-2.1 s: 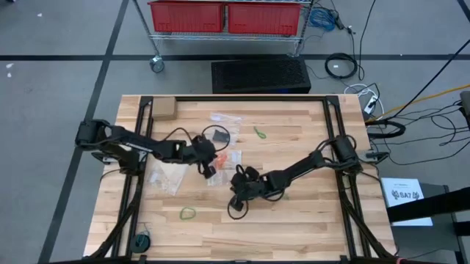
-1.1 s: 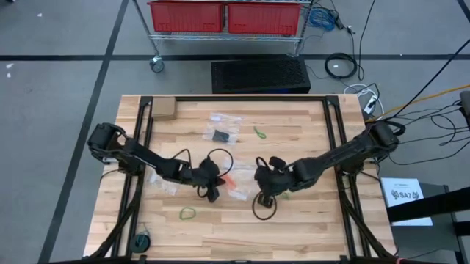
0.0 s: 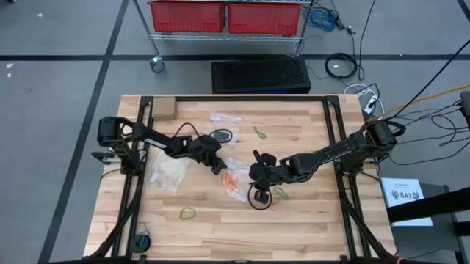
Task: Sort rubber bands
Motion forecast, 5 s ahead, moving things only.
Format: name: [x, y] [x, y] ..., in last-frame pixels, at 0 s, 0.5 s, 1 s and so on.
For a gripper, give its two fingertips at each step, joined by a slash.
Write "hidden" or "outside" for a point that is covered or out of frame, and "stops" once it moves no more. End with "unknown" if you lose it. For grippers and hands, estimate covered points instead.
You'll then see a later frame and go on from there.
clear bag of orange rubber bands: [238, 180] [237, 182] [237, 184] [240, 184] [242, 184] [242, 184] [240, 184] [238, 183] [236, 183] [244, 183] [248, 183]
robot's left gripper: [222, 162]/[226, 166] [227, 161]/[230, 164] [229, 165]/[229, 166] [229, 159]/[229, 159] [225, 158]/[226, 161] [231, 159]/[233, 163] [229, 161]/[231, 165] [229, 162]/[230, 166] [229, 167]/[230, 168] [234, 167]/[234, 167] [236, 168]/[236, 168]
robot's right gripper: [250, 183]/[251, 178] [247, 185]/[248, 180] [246, 180]/[247, 175] [246, 172]/[247, 167] [248, 166]/[248, 165] [242, 172]/[245, 167] [241, 166]/[241, 166] [239, 166]/[239, 166] [238, 166]/[238, 166] [243, 164]/[244, 162] [240, 162]/[241, 158]

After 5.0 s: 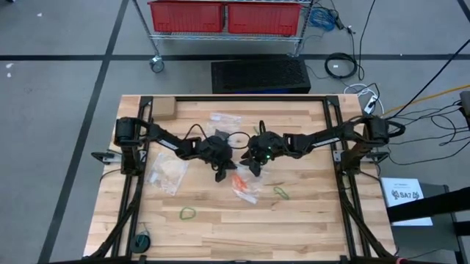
robot's left gripper: [236, 168]/[236, 168] [237, 167]/[237, 167] [238, 167]/[238, 167] [238, 167]/[238, 167] [238, 166]/[238, 168] [240, 170]/[239, 172] [241, 166]/[241, 166] [241, 163]/[241, 163] [238, 158]/[238, 158] stops
robot's right gripper: [240, 162]/[241, 158] [238, 164]/[240, 159] [237, 164]/[238, 161] [239, 163]/[239, 163] [241, 165]/[241, 165] [242, 168]/[242, 168] [243, 166]/[244, 166] [246, 167]/[246, 167] [253, 171]/[253, 171] [260, 173]/[260, 173] [263, 174]/[263, 174]

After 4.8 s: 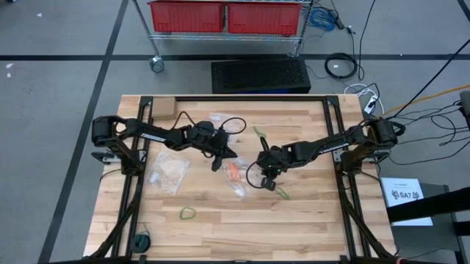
clear bag of orange rubber bands: [242, 177] [242, 177] [242, 177] [239, 177] [259, 174] [274, 166] [285, 158] stops
clear bag of pale rubber bands: [168, 173] [168, 173] [168, 173] [168, 173] [168, 173] [168, 173] [168, 173] [168, 173] [189, 177] [197, 181] [203, 182]
robot's left gripper: [236, 156]/[236, 156] [236, 156]/[236, 156] [235, 153]/[236, 155] [234, 147]/[234, 149] [222, 142]/[222, 142] [208, 152]/[208, 152] [180, 170]/[180, 170] [179, 168]/[179, 168] [205, 181]/[205, 181] [172, 177]/[172, 177] [194, 189]/[194, 189]
robot's right gripper: [262, 174]/[262, 174] [263, 174]/[263, 174] [262, 175]/[264, 169] [245, 173]/[246, 170] [261, 173]/[261, 173] [296, 142]/[296, 142] [283, 140]/[283, 140] [268, 154]/[268, 154] [262, 163]/[262, 163] [260, 165]/[260, 165] [234, 183]/[234, 183]

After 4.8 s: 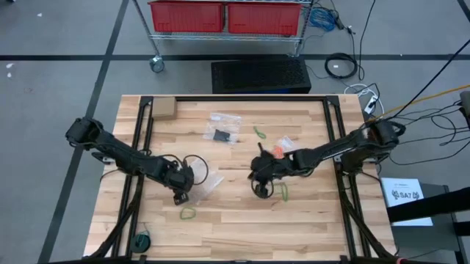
clear bag of pale rubber bands: [201, 182] [206, 182] [211, 182] [210, 182] [222, 181] [238, 178] [239, 177] [238, 178] [230, 188] [225, 190] [222, 192]
robot's left gripper: [183, 186]/[183, 186] [198, 184]/[198, 184] [196, 178]/[196, 178] [198, 172]/[198, 172] [198, 169]/[198, 169] [204, 168]/[204, 168] [232, 157]/[232, 157] [234, 160]/[234, 160] [223, 170]/[223, 170] [221, 169]/[221, 169] [238, 175]/[238, 175]
robot's right gripper: [249, 177]/[249, 177] [226, 187]/[226, 187] [240, 164]/[240, 164] [212, 184]/[212, 184] [227, 199]/[227, 199] [240, 195]/[240, 195] [240, 202]/[240, 202] [249, 198]/[249, 198] [267, 181]/[267, 181] [242, 207]/[242, 207] [239, 216]/[239, 216]

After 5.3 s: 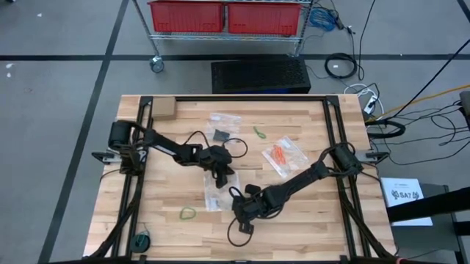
clear bag of pale rubber bands: [222, 191] [221, 188] [220, 186] [219, 185] [219, 184] [218, 183] [222, 179] [234, 180] [239, 176] [235, 164] [232, 158]
robot's left gripper: [233, 173]/[233, 173] [227, 170]/[227, 170] [210, 161]/[210, 161] [200, 167]/[200, 167] [200, 167]/[200, 168] [199, 167]/[200, 168] [202, 162]/[202, 162] [201, 150]/[201, 151] [198, 160]/[198, 160] [201, 160]/[201, 166] [212, 155]/[213, 165]
robot's right gripper: [241, 209]/[241, 209] [246, 196]/[246, 196] [245, 196]/[245, 196] [230, 200]/[229, 194] [227, 205]/[224, 199] [217, 201]/[215, 198] [215, 192]/[215, 192] [231, 177]/[231, 177] [243, 163]/[243, 163] [244, 149]/[244, 149] [242, 142]/[242, 142]

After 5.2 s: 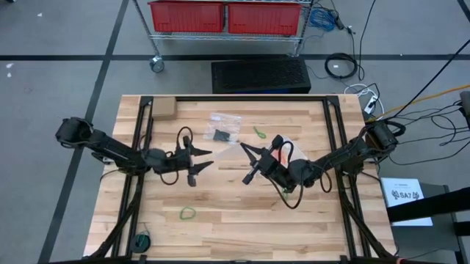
clear bag of pale rubber bands: [230, 156] [228, 155] [228, 157] [227, 162] [225, 169] [228, 174] [229, 174] stops
robot's left gripper: [213, 153]/[214, 162] [214, 152]/[214, 155] [213, 152]/[213, 152] [210, 157]/[210, 157] [210, 160]/[210, 160] [216, 163]/[216, 163] [216, 163]/[216, 163] [216, 163]/[216, 163] [216, 163]/[216, 163] [216, 168]/[216, 170] [218, 166]/[219, 174]
robot's right gripper: [242, 143]/[242, 143] [241, 144]/[241, 144] [243, 146]/[243, 146] [249, 157]/[250, 155] [235, 164]/[237, 159] [215, 165]/[218, 158] [215, 169]/[218, 162] [217, 166]/[219, 164] [222, 165]/[222, 164] [225, 167]/[225, 167] [224, 171]/[224, 171]

